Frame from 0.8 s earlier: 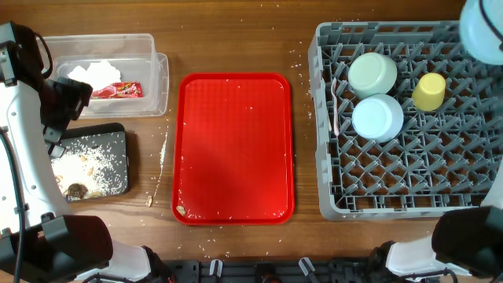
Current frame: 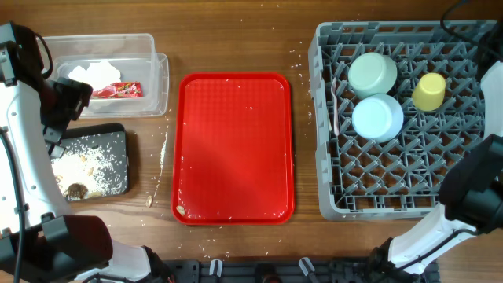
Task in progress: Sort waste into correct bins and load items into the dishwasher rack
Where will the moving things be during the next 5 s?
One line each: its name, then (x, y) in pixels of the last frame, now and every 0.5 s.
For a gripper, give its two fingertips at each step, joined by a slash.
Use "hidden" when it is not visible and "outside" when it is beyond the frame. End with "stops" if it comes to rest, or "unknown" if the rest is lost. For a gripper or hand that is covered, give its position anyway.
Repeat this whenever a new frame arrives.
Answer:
robot's left gripper: (64, 150)/(86, 108) (64, 150)/(86, 108) (64, 150)/(86, 108) (64, 150)/(85, 108) (64, 150)/(86, 108) (64, 150)/(86, 108) (65, 152)/(87, 111) (110, 171)/(147, 152) (136, 149)/(172, 147) stops
robot's right gripper: outside outside (401, 141)/(425, 175) (382, 130)/(414, 143) (350, 146)/(388, 135) (344, 150)/(384, 141) stops

